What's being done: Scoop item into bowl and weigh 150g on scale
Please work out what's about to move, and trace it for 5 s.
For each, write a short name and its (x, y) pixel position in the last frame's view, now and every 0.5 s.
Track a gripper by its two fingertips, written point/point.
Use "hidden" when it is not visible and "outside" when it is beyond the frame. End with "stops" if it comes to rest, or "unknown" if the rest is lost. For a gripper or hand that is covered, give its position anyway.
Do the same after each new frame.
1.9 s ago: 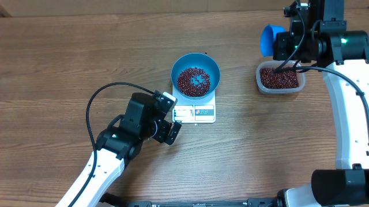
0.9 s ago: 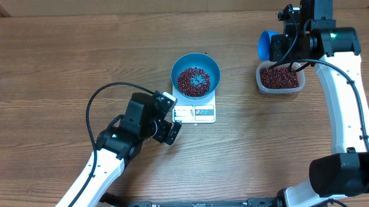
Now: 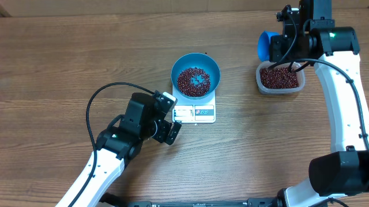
blue plastic scoop: (270, 46) (271, 47) (272, 47) (272, 48) (272, 48) (272, 47) (281, 52) (289, 63) (291, 69) (290, 73) (288, 76)
robot's right gripper: (272, 51)/(272, 51) (273, 51)/(273, 51) (273, 52)/(273, 52) (273, 53)/(273, 53) (273, 53)/(273, 53) (274, 52)/(274, 52) (281, 57)/(281, 57) (287, 63)/(287, 63) (288, 69)/(288, 69) (287, 69)/(287, 69) (289, 74)/(289, 74)

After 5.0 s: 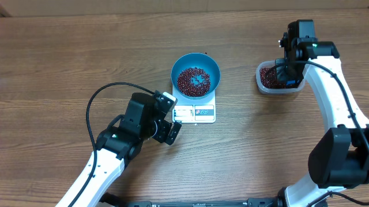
robot's right gripper: (289, 74)/(289, 74) (289, 76)/(289, 76) (289, 77)/(289, 77) (289, 77)/(289, 77) (290, 77)/(290, 77) (289, 79)/(289, 79) (289, 80)/(289, 80) (289, 80)/(289, 80) (289, 80)/(289, 80) (288, 80)/(288, 80) (286, 81)/(286, 81)

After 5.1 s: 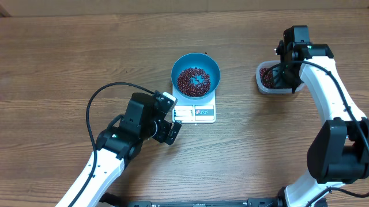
blue plastic scoop: (283, 76) (282, 76) (280, 75) (279, 74) (277, 74) (280, 75) (285, 75) (284, 70) (258, 65) (218, 63) (204, 64)
robot's right gripper: (286, 82)/(286, 82) (282, 83)/(282, 83) (274, 90)/(274, 90) (272, 90)/(272, 90) (267, 88)/(267, 88) (281, 83)/(281, 83) (290, 84)/(290, 84) (292, 81)/(292, 81) (266, 74)/(266, 74) (225, 71)/(225, 71) (205, 76)/(205, 76)

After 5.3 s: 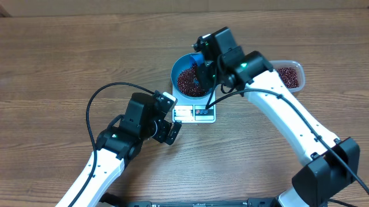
blue plastic scoop: (200, 66) hidden hidden (279, 37) (290, 55) (291, 71) (289, 75) (286, 76) (279, 76) stops
robot's right gripper: (203, 73)/(203, 73) (203, 69)/(203, 69) (201, 69)/(201, 69) (260, 43)/(260, 43) (297, 63)/(297, 63) (290, 75)/(290, 75) (288, 74)/(288, 74) (284, 76)/(284, 76) (275, 80)/(275, 80) (268, 81)/(268, 81) (282, 78)/(282, 78)

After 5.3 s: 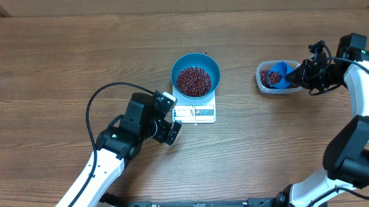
blue plastic scoop: (281, 75) (283, 69) (284, 65) (278, 64) (274, 63) (251, 62) (229, 61) (210, 61) (206, 62) stops
robot's right gripper: (287, 78)/(287, 78) (291, 70)/(291, 70) (292, 69)/(292, 69) (287, 66)/(287, 66) (284, 67)/(284, 67) (261, 68)/(261, 68) (239, 62)/(239, 62) (220, 64)/(220, 64) (220, 64)/(220, 64) (219, 66)/(219, 66) (212, 66)/(212, 66)

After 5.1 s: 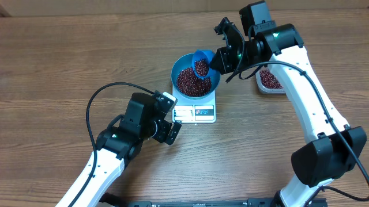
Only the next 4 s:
blue plastic scoop: (204, 63) (203, 62) (203, 60) (202, 59) (204, 60) (206, 59) (203, 56) (201, 56) (200, 58)
robot's right gripper: (212, 66)/(212, 66) (210, 62)/(210, 62) (210, 62)/(210, 62) (210, 62)/(210, 62) (211, 63)/(211, 63) (213, 62)/(213, 62) (211, 61)/(211, 61) (206, 62)/(206, 62) (206, 61)/(206, 61)

